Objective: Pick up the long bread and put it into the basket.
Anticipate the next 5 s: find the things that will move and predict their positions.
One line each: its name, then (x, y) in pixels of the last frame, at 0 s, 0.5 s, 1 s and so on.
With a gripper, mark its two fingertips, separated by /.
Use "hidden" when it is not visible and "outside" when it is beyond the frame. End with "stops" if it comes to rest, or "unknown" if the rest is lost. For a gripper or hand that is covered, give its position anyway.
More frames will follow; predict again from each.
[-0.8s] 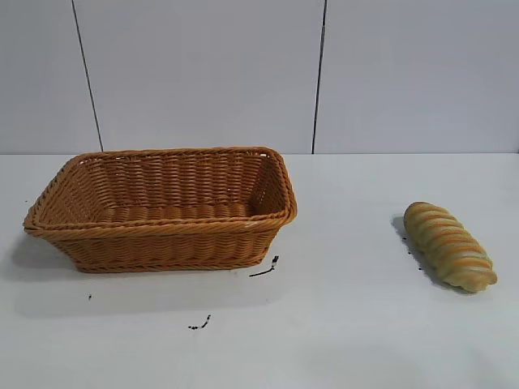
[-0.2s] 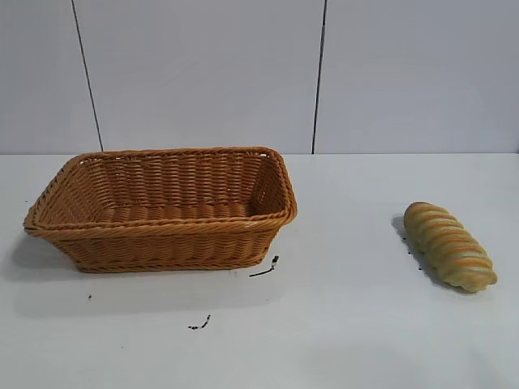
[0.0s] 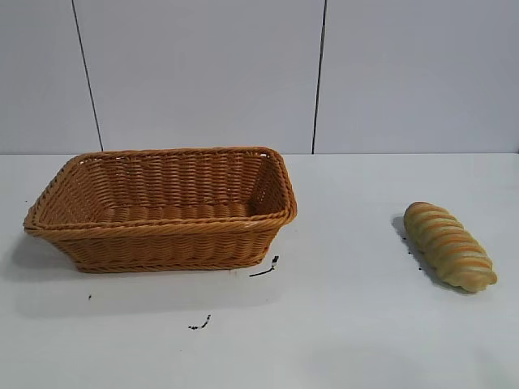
long ridged bread loaf: (448, 246) (448, 246) (448, 246) (448, 246) (448, 246) (450, 247) (452, 226) (450, 135) (353, 67) (215, 91) (153, 154)
black robot gripper: outside outside outside (433, 204)/(507, 196) (410, 248)/(486, 240) (419, 250)/(478, 242) (437, 228)/(468, 220) (440, 137)/(463, 128) (345, 73)/(366, 62) (213, 101)/(228, 90) (158, 164)/(172, 150)

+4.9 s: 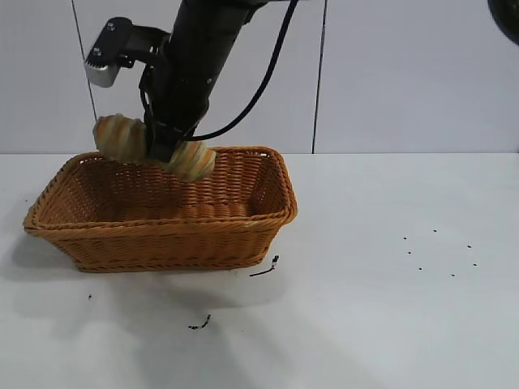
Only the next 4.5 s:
long ridged bread loaf: (154, 148) (146, 186) (139, 221) stops
black robot gripper: (159, 161)/(172, 148) (152, 179)/(172, 164) (150, 189)/(178, 173) (203, 115)/(260, 107) (273, 83)/(341, 79) (353, 75)/(424, 73) (395, 71)/(466, 70) outside outside outside

